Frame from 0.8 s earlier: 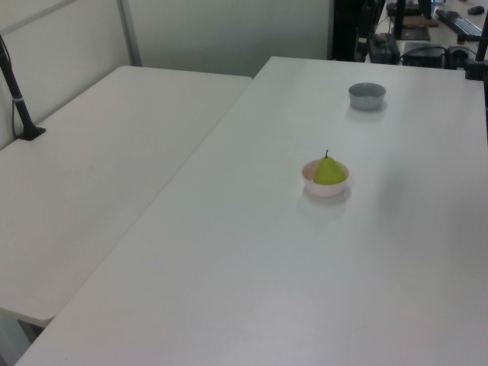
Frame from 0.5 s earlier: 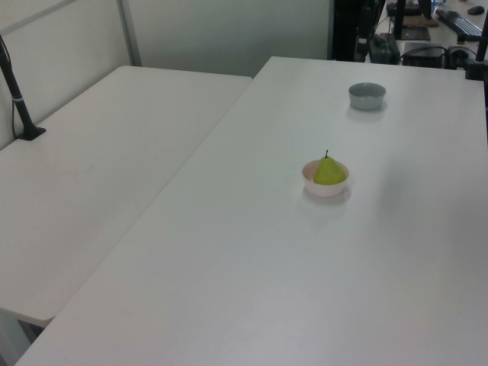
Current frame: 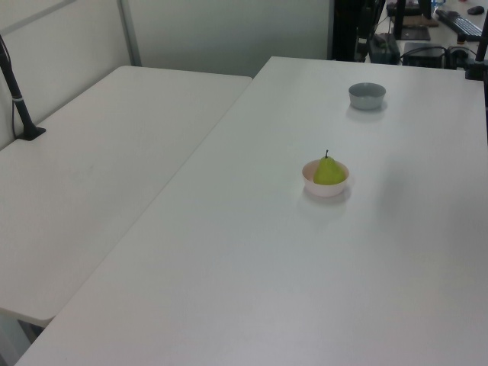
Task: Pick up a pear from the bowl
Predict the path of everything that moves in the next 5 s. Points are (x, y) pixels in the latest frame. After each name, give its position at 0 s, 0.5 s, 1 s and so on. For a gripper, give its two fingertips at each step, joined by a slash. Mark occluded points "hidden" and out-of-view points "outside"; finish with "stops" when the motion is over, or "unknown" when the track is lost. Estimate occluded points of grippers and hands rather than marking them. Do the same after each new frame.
green pear: (329, 174) (329, 174) (329, 174) (329, 174) (329, 174) (329, 174) (328, 174) (327, 163) (338, 128) (359, 95) (369, 81)
gripper: (367, 40)/(361, 53) (366, 44)/(369, 57) (365, 68)/(374, 81) (350, 101)/(357, 115) (332, 140)/(337, 157) (328, 157)/(332, 174) (326, 166)/(328, 176) (324, 159)/(327, 168) (337, 117)/(339, 125) (361, 82)/(361, 90) (369, 69)/(369, 76)

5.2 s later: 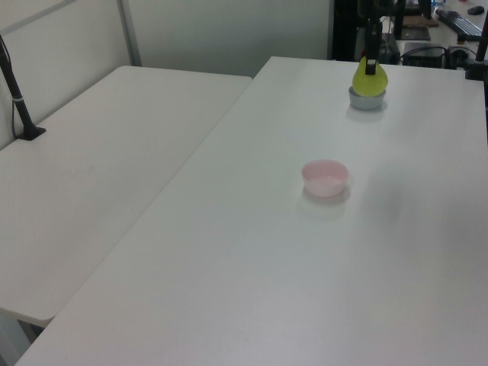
green pear: (370, 78) (373, 65) (370, 68) (355, 96) (348, 117) (347, 124) stops
gripper: (370, 67)/(370, 73) (376, 50)/(377, 56) (372, 57)/(371, 63) (357, 86)/(355, 93) (350, 110)/(347, 115) (349, 117)/(346, 123) (349, 108)/(344, 118) (363, 77)/(355, 87) (388, 49)/(380, 57) (392, 42)/(383, 52) (368, 46)/(361, 58)

